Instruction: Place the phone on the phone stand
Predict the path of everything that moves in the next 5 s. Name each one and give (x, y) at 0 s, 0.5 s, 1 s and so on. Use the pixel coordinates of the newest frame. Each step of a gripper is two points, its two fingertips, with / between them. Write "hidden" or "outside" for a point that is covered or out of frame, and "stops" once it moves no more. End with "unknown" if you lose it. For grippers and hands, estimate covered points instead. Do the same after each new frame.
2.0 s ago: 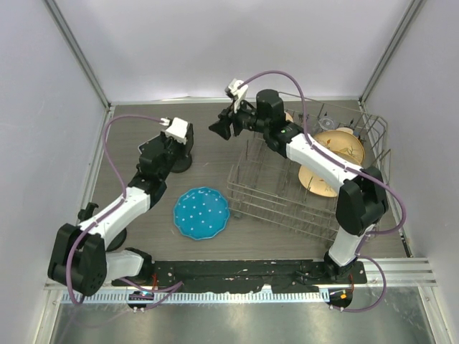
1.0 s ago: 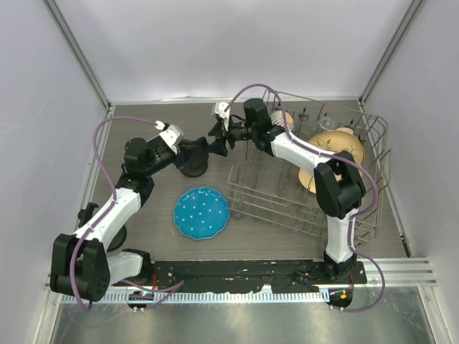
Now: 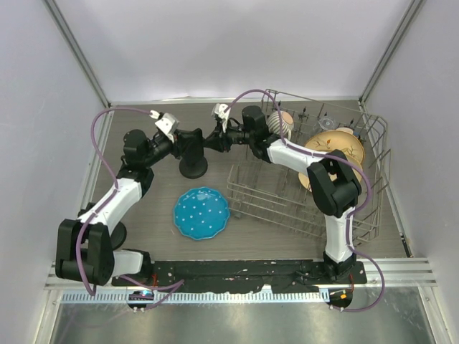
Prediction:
robot's left gripper: (194, 134)/(196, 136) (195, 129)/(197, 131) (187, 127)/(199, 134) (187, 130)/(199, 137) (194, 134)/(196, 135) (177, 122)/(195, 126) (165, 132)/(185, 124) (176, 142)/(202, 127) (194, 128)/(215, 108) (186, 132)/(208, 112) (184, 137)/(206, 120)
robot's right gripper: (202, 145)/(203, 142) (204, 141)/(205, 139) (205, 140)/(205, 139) (212, 137)/(217, 126) (215, 136)/(221, 126) (216, 137)/(222, 126) (224, 134)/(231, 123) (233, 135)/(240, 124) (242, 131)/(249, 121) stops

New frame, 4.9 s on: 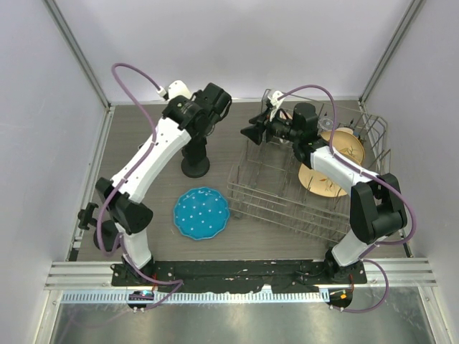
black phone: (194, 140) (194, 140) hidden hidden hidden hidden (194, 140) (194, 140) (171, 138) (123, 102) (99, 83)
black phone stand: (195, 158) (195, 158) (195, 158) (195, 158) (195, 158) (195, 158) (195, 158) (195, 158) (176, 158) (139, 130) (120, 114)
robot's left gripper: (183, 137)/(206, 119) (182, 140)/(206, 125) (185, 145)/(207, 132) (182, 148)/(203, 136) (181, 146)/(204, 134) (184, 144)/(207, 132) (183, 143)/(203, 130) (182, 141)/(200, 129) (157, 126)/(178, 118) (108, 96)/(126, 84) (96, 94)/(112, 82)

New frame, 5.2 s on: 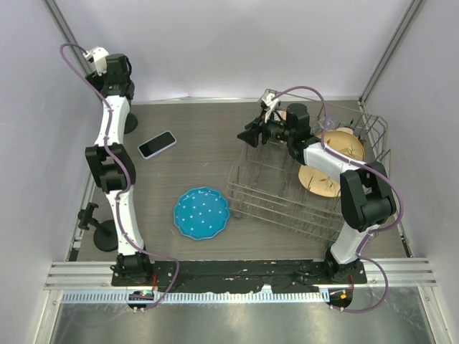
black phone: (98, 82) hidden (113, 93) stops
black phone stand: (102, 229) (102, 229) (102, 229) (102, 229) (102, 229) (102, 229) (102, 228) (116, 207) (160, 159) (193, 145) (190, 147)
wire dish rack with dishes: (311, 168) (311, 168) (311, 168) (311, 168) (311, 168) (311, 168) (311, 168) (311, 168) (313, 168) (317, 169) (322, 171)
robot's left gripper: (99, 92)/(115, 81) (99, 88)/(119, 74) (84, 143)/(107, 122) (62, 203)/(82, 174) (35, 219)/(53, 183) (35, 217)/(57, 184) (27, 218)/(50, 184) (32, 216)/(56, 183) (89, 179)/(116, 161) (152, 150)/(171, 143) (168, 140)/(188, 137)
robot's right gripper: (239, 135)/(245, 127) (234, 133)/(241, 125) (220, 139)/(228, 131) (157, 148)/(165, 139) (112, 183)/(120, 184) (87, 215)/(96, 215) (83, 208)/(90, 208) (89, 199)/(95, 199) (154, 129)/(159, 131) (188, 118)/(191, 122) (189, 118)/(192, 123)

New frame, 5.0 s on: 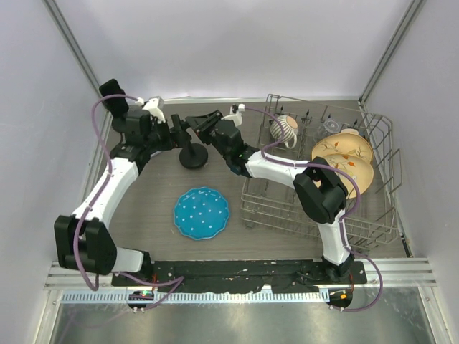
robot's left gripper: (169, 139)/(189, 136) (164, 144)/(180, 140) (170, 132)/(171, 132) (169, 137)/(170, 137) (144, 137)/(170, 130) (132, 134)/(135, 131) (139, 142)/(142, 139) (141, 138)/(142, 136) (145, 153)/(148, 147) (137, 156)/(157, 144) (144, 154)/(164, 150)
robot's right gripper: (189, 118)/(192, 122) (188, 120)/(192, 124) (187, 122)/(190, 126) (179, 121)/(194, 125) (196, 99)/(214, 96) (222, 92)/(239, 89) (244, 87)/(260, 86) (250, 81)/(262, 82) stops

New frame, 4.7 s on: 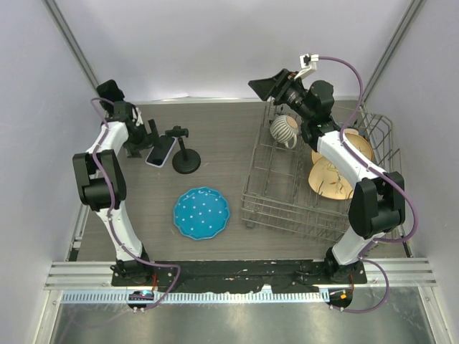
lavender phone: (161, 150) (161, 150) (161, 150) (162, 151) (159, 154) (140, 144) (148, 134) (159, 138) (153, 165) (143, 171) (138, 173)
robot's left gripper: (141, 156)/(162, 148) (146, 149)/(166, 146) (150, 149)/(169, 148) (153, 151)/(173, 155) (157, 153)/(168, 155) (133, 150)/(150, 147) (132, 139)/(150, 134) (156, 131)/(173, 133) (166, 128)/(166, 128) (129, 135)/(152, 122) (133, 174)/(142, 152)
robot's right gripper: (251, 82)/(262, 83) (251, 80)/(260, 81) (251, 80)/(260, 81) (251, 80)/(259, 80) (250, 81)/(259, 81) (236, 85)/(246, 87) (202, 97)/(214, 96) (163, 121)/(172, 116) (175, 117)/(186, 114) (184, 109)/(196, 106) (219, 93)/(231, 92)

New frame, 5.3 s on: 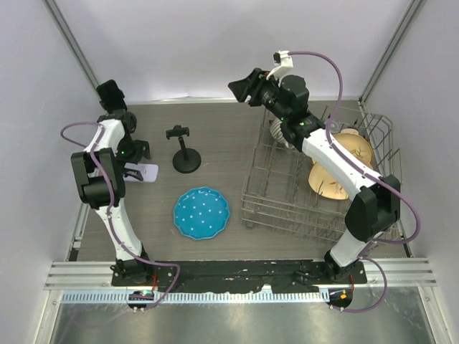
lavender phone: (138, 173) (138, 173) (137, 173) (132, 169) (142, 133) (167, 112) (184, 125) (188, 142) (189, 158) (191, 166) (191, 161)
robot's left gripper: (141, 179)/(148, 160) (147, 183)/(152, 165) (151, 178)/(152, 167) (143, 179)/(145, 162) (143, 144)/(148, 128) (179, 131)/(193, 128) (182, 137)/(198, 134) (162, 149)/(172, 132) (184, 161)/(185, 139) (183, 160)/(183, 157) (172, 141)/(175, 139)
robot's right gripper: (230, 85)/(241, 85) (230, 85)/(241, 85) (230, 85)/(241, 86) (228, 86)/(238, 87) (213, 95)/(223, 95) (180, 113)/(192, 108) (180, 108)/(181, 108) (197, 147)/(198, 144) (185, 159)/(187, 155) (181, 169)/(182, 166) (178, 180)/(181, 151)

